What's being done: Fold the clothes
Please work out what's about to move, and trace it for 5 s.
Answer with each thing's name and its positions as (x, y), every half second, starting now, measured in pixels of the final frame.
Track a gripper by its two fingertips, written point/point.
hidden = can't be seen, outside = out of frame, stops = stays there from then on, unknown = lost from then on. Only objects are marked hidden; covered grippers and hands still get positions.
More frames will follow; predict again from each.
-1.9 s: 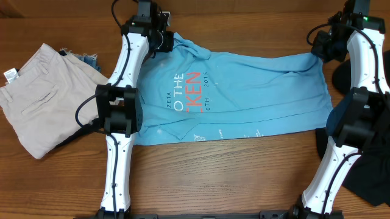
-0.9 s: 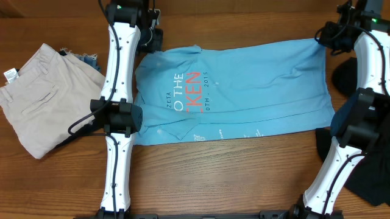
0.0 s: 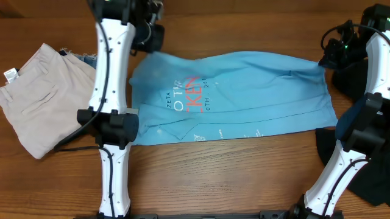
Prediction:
light blue t-shirt: (229, 97) (229, 105) (228, 109) (227, 112) (226, 112) (225, 111) (226, 111) (224, 110) (211, 111) (206, 112) (206, 112)
robot's left gripper: (156, 50)/(156, 50) (154, 83)/(155, 83) (146, 109)/(146, 109) (137, 107)/(143, 108) (110, 70)/(129, 69) (102, 66)/(124, 64) (103, 66)/(123, 65) (103, 68)/(124, 67) (85, 47)/(113, 45) stops
robot's right gripper: (320, 67)/(320, 67) (332, 78)/(332, 78) (337, 84)/(337, 84) (329, 76)/(353, 83) (354, 78)/(367, 89) (322, 95)/(338, 106) (319, 102)/(322, 104) (338, 90)/(338, 90) (244, 96)/(244, 96) (215, 110)/(225, 108) (238, 108)/(238, 108)

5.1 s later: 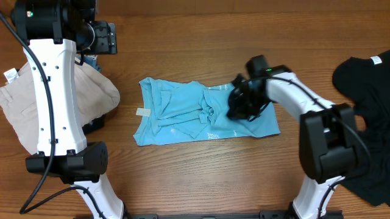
light blue t-shirt: (206, 112) (206, 113) (206, 113) (204, 112) (204, 111) (204, 111) (204, 111) (205, 111) (202, 112) (180, 115) (171, 110)
robot's left gripper: (85, 49)/(114, 46) (84, 50)/(114, 46) (83, 49)/(116, 45) (83, 50)/(117, 46) (117, 68)/(142, 64) (145, 118)/(165, 109) (136, 112)/(157, 107) (146, 113)/(161, 110) (161, 118)/(162, 118) (120, 107)/(120, 107) (176, 96)/(177, 96)
robot's right gripper: (227, 119)/(227, 119) (215, 111)/(216, 111) (208, 108)/(216, 108) (196, 90)/(207, 90) (260, 76)/(276, 84) (270, 79)/(286, 88) stops

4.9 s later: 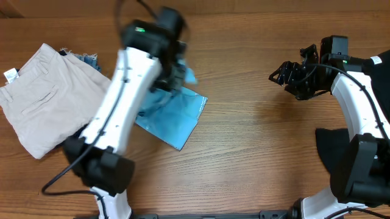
light blue t-shirt: (171, 109) (172, 114) (173, 114) (172, 114) (172, 115) (172, 116) (172, 116) (177, 113) (175, 113) (173, 113) (191, 108)
robot's left gripper: (170, 88)/(171, 88) (178, 108)/(183, 111) (161, 86)/(181, 90) (154, 108)/(170, 109) (155, 114)/(170, 114) (155, 113)/(170, 114) (155, 114)/(170, 114) (154, 116)/(168, 117) (139, 102)/(156, 101) stops
robot's right gripper: (270, 79)/(285, 88) (269, 80)/(284, 89) (262, 83)/(276, 89) (197, 114)/(211, 107) (197, 118)/(210, 111) (186, 113)/(197, 105) (216, 101)/(216, 101) (217, 100)/(223, 98) (197, 132)/(208, 135) (180, 139)/(188, 142) (199, 141)/(199, 141)

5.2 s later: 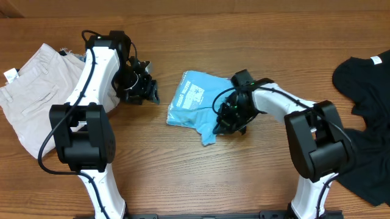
light blue t-shirt: (204, 105) (207, 105) (207, 105) (220, 107) (222, 105) (228, 105) (231, 106) (232, 106) (232, 107) (153, 81) (80, 87)
robot's left gripper: (143, 104)/(158, 102) (173, 109)/(187, 112) (172, 110)/(183, 111) (168, 110)/(177, 111) (169, 101)/(191, 97) (195, 111)/(209, 100) (199, 114)/(211, 103) (204, 117)/(217, 105) (209, 112)/(211, 111) (141, 75)/(143, 75) (43, 93)/(45, 92)
robot's right gripper: (214, 132)/(214, 132) (215, 128)/(226, 130) (221, 131)/(224, 131) (246, 131)/(254, 132) (252, 118)/(264, 123) (240, 106)/(247, 109) (222, 105)/(222, 105) (221, 113)/(221, 113) (222, 117)/(222, 117) (239, 98)/(239, 98) (239, 98)/(239, 98)

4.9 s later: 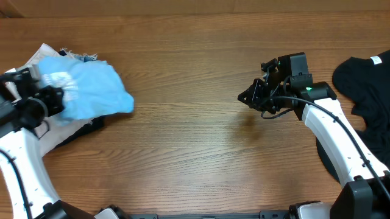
light blue t-shirt: (83, 87) (67, 86) (55, 85) stops
robot's left gripper: (59, 94)/(61, 93) (29, 84)/(31, 83) (10, 115)/(34, 92) (44, 99)/(44, 99) (35, 82)/(43, 74) (87, 85)/(126, 91) (90, 79)/(127, 82) (96, 78)/(130, 80) stops
robot's right gripper: (239, 98)/(239, 98) (239, 98)/(239, 98) (239, 99)/(239, 99) (239, 98)/(239, 98) (239, 91)/(241, 91) (265, 66)/(299, 58) (260, 79)/(293, 73) (285, 94)/(325, 85) (273, 133)/(305, 126) (267, 134)/(298, 128) (266, 130)/(296, 121)

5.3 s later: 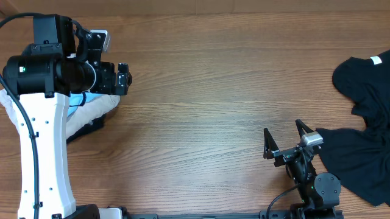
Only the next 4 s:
robot's left gripper: (96, 78)/(130, 80) (96, 78)/(130, 80) (77, 73)/(122, 82) (67, 85)/(113, 86) (75, 123)/(116, 119) (96, 126)/(131, 126) (98, 129)/(133, 129) stops

